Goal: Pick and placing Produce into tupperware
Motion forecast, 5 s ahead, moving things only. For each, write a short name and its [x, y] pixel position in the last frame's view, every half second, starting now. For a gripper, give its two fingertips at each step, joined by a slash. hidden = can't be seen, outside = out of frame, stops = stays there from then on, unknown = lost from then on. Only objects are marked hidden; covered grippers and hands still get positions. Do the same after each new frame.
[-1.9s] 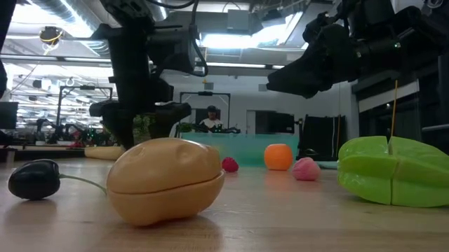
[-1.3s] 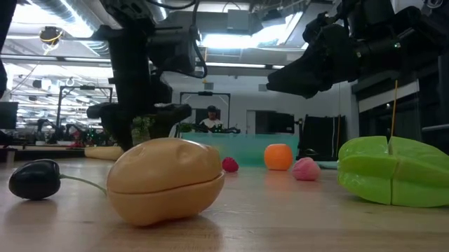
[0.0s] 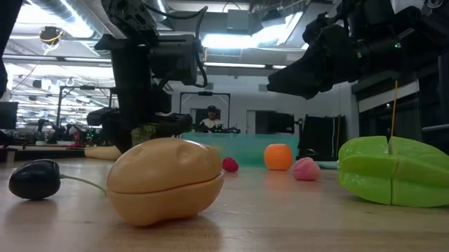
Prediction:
red toy strawberry: hidden hidden hidden hidden hidden [158, 65] [174, 65] [182, 64] [189, 64] [194, 64] [193, 68]
robot's left gripper: [133, 159]/[159, 164] [136, 161]/[154, 165] [137, 161]/[153, 165] [145, 132]/[160, 133] [155, 82]/[167, 80] [157, 70]/[166, 67] [181, 71]/[185, 64] [201, 53]/[201, 44] [200, 63]/[202, 55] [202, 62]/[205, 54] [200, 69]/[204, 62]
robot's right gripper: [268, 80]/[266, 87] [268, 80]/[266, 88] [268, 81]/[266, 89] [269, 82]/[267, 90] [269, 81]/[267, 90] [269, 81]/[267, 89] [271, 76]/[267, 86] [272, 57]/[265, 68] [271, 58]/[265, 69] [269, 59]/[264, 69] [268, 60]/[264, 70]

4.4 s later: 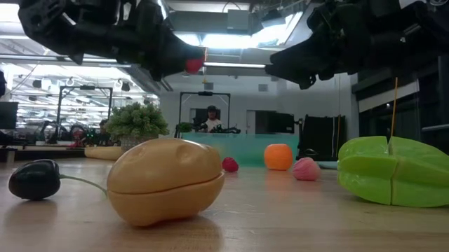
red toy strawberry: [194, 63] [194, 67] [192, 73] [197, 81] [203, 90] [208, 99] [211, 114] [214, 128] [218, 142] [220, 151] [221, 154]
robot's left gripper: [202, 63]/[204, 55] [200, 68]/[204, 61] [197, 74]/[202, 69] [217, 89]/[223, 85] [220, 101]/[226, 98] [210, 99]/[215, 97] [218, 113]/[222, 112] [219, 134]/[223, 133] [223, 144]/[227, 144] [221, 145]/[226, 143] [222, 132]/[227, 130]
robot's right gripper: [270, 59]/[265, 70] [268, 60]/[264, 70] [267, 56]/[264, 67] [265, 59]/[264, 69] [265, 63]/[264, 72] [265, 63]/[264, 73] [266, 68]/[265, 77] [266, 69]/[265, 78] stops

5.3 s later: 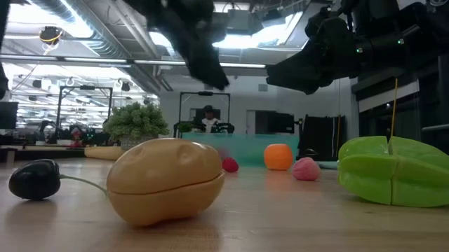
robot's left gripper: [223, 87]/[227, 83] [181, 55]/[175, 45] [145, 60]/[127, 49] [130, 59]/[108, 48] [130, 59]/[112, 49] stops
robot's right gripper: [267, 72]/[266, 81] [267, 72]/[266, 81] [267, 72]/[266, 81] [267, 71]/[266, 79] [301, 73]/[297, 82] [336, 67]/[331, 75] [360, 67]/[353, 76] [385, 63]/[373, 68] [417, 60]/[395, 71] [414, 56]/[391, 68] [417, 40]/[388, 62]

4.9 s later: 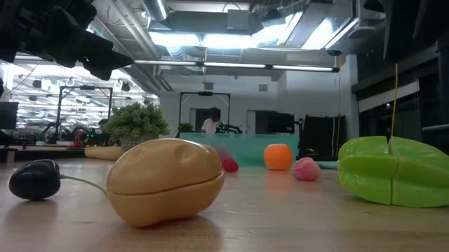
green toy star fruit: [398, 172] [398, 172] [398, 172] [398, 172] [398, 172] [401, 172] [406, 172] [405, 171] [400, 169] [389, 164] [369, 161]
robot's right gripper: [425, 44]/[393, 64] [424, 35]/[389, 62] [437, 26]/[384, 64] [442, 129]/[383, 126] [434, 133]/[377, 130] [401, 196]/[365, 169] [418, 206]/[376, 175] [405, 200]/[375, 177] [398, 198]/[373, 178] [384, 187]/[367, 173] [365, 183]/[354, 171]

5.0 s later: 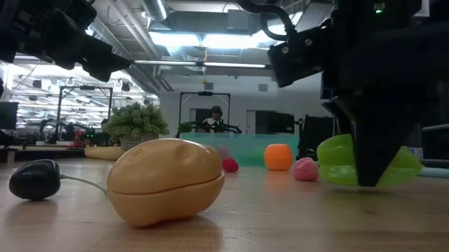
green toy star fruit: [369, 161] [319, 69] [326, 60] [318, 47] [311, 37] [309, 36] [306, 37] [285, 55] [261, 62] [254, 71] [256, 74]
robot's left gripper: [129, 63]/[111, 51] [128, 67]/[109, 56] [128, 67]/[109, 55] [128, 67]/[109, 55] [128, 67]/[109, 55] [128, 67]/[109, 55] [128, 66]/[110, 55] [144, 74]/[141, 68] [148, 68]/[142, 61] [146, 73]/[134, 66] [145, 80]/[132, 73]
robot's right gripper: [365, 183]/[354, 171] [313, 79]/[311, 81] [317, 69]/[319, 72] [309, 48]/[308, 59] [304, 33]/[300, 46] [302, 29]/[297, 45] [299, 32]/[293, 46] [276, 50]/[276, 61] [249, 62]/[253, 70] [239, 68]/[245, 75] [246, 75]/[253, 82]

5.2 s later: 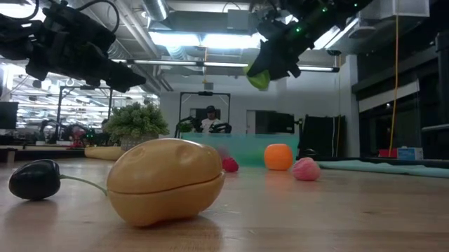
green toy star fruit: [258, 74] [251, 93] [245, 116] [240, 133] [239, 137] [243, 146] [243, 150] stops
robot's left gripper: [145, 80]/[132, 73] [145, 81]/[132, 74] [144, 84]/[131, 77] [144, 86]/[131, 79] [143, 87]/[130, 80] [143, 86]/[130, 80] [143, 88]/[129, 82] [142, 89]/[129, 83] [142, 89]/[129, 83] [142, 77]/[129, 70] [135, 53]/[121, 45]
robot's right gripper: [249, 75]/[257, 82] [242, 94]/[250, 100] [234, 121]/[242, 126] [232, 135]/[240, 137] [231, 135]/[238, 137] [231, 140]/[238, 142] [228, 146]/[235, 147] [226, 145]/[235, 146] [218, 135]/[227, 136] [217, 108]/[225, 109] [242, 58]/[248, 64]

